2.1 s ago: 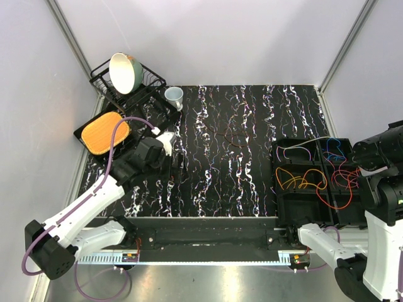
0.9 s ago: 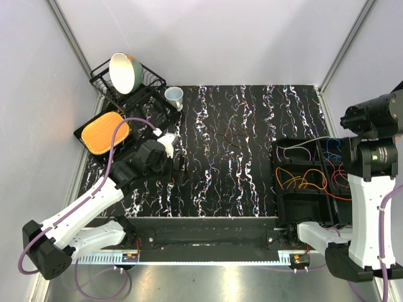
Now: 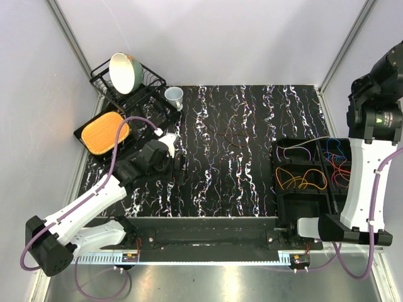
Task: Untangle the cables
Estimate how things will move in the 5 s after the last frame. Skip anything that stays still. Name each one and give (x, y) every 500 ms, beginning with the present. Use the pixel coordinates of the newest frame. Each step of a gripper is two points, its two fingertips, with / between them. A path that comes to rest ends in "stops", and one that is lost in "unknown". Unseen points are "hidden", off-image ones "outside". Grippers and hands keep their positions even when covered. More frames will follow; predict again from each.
red-orange cable: (358, 149) (341, 97) (322, 93) (331, 84) (317, 110) (305, 129) (298, 145) (295, 148) (293, 151) (296, 156) (297, 152)
left gripper: (181, 184)/(171, 182) (180, 184)/(170, 182) (179, 185)/(170, 182) (179, 185)/(170, 182) (179, 185)/(170, 182) (179, 185)/(170, 182) (179, 185)/(170, 182) (180, 185)/(170, 182) (181, 185)/(171, 183) (182, 185)/(173, 182) (192, 176)/(182, 174)
right gripper: outside (360, 49)/(362, 51) (336, 63)/(337, 65) (351, 48)/(353, 50) (337, 67)/(339, 69) (319, 100)/(321, 102) (306, 126)/(308, 127) (302, 137)/(304, 139) (297, 145)/(300, 149) (302, 142)/(308, 151) (297, 118)/(305, 127)

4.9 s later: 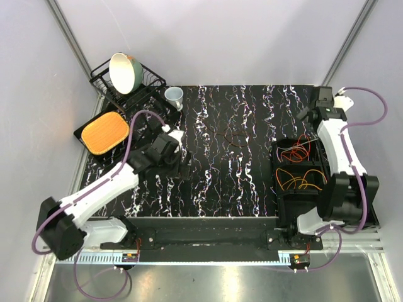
brown cable: (229, 132) (229, 132) (229, 132) (229, 132) (229, 132) (229, 132) (229, 132) (229, 132) (229, 132) (223, 118) (218, 135)
left gripper: (188, 179)/(178, 177) (229, 146)/(220, 145) (250, 142)/(241, 141) (258, 148)/(249, 145) (258, 147)/(250, 144) (255, 148)/(247, 145) (248, 139)/(241, 137) (244, 137)/(239, 135) (241, 137)/(239, 136) (220, 106)/(218, 107) (219, 122)/(217, 122)
right gripper: (298, 116)/(306, 126) (288, 128)/(299, 140) (284, 132)/(296, 144) (282, 135)/(295, 145) (280, 136)/(293, 146) (278, 136)/(291, 146) (277, 136)/(290, 146) (276, 137)/(289, 146) (275, 137)/(288, 146) (267, 124)/(279, 138) (239, 119)/(254, 130)

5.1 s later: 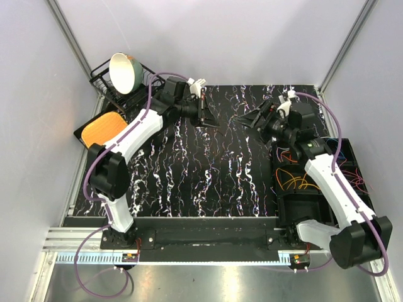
brown cable: (218, 139) (214, 150) (214, 150) (215, 150) (224, 141) (247, 117) (315, 79) (347, 104) (334, 113) (328, 131) (310, 173)
left gripper: (220, 126)/(218, 126) (224, 128)/(222, 129) (225, 130)/(223, 131) (225, 132)/(224, 133) (217, 137)/(201, 139) (175, 155)/(159, 162) (162, 175)/(149, 176) stops
right gripper: (234, 119)/(249, 128) (225, 121)/(237, 130) (224, 123)/(231, 129) (222, 126)/(226, 128) (229, 113)/(231, 115) (258, 85)/(260, 88) (324, 66)/(325, 69) (359, 84)/(361, 86) (346, 95)/(348, 97) (339, 110)/(341, 112) (309, 146)/(311, 148)

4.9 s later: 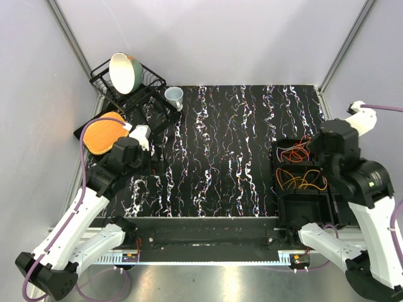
brown cable: (311, 173) (305, 176) (300, 177) stops
left gripper: (164, 174)/(151, 175) (164, 174)/(152, 175) (164, 174)/(152, 175) (163, 175)/(151, 176) (166, 176)/(153, 176) (167, 176)/(154, 176) (163, 174)/(151, 173) (155, 163)/(141, 163) (140, 152)/(120, 151) (140, 145)/(111, 144) (140, 149)/(111, 148)
right gripper: (309, 145)/(311, 147) (309, 155)/(311, 158) (296, 165)/(299, 167) (296, 166)/(299, 169) (289, 168)/(298, 176) (287, 131)/(299, 143) (242, 130)/(253, 138) (202, 147)/(211, 149) (210, 148)/(218, 150) (230, 145)/(238, 147) (260, 138)/(270, 143)

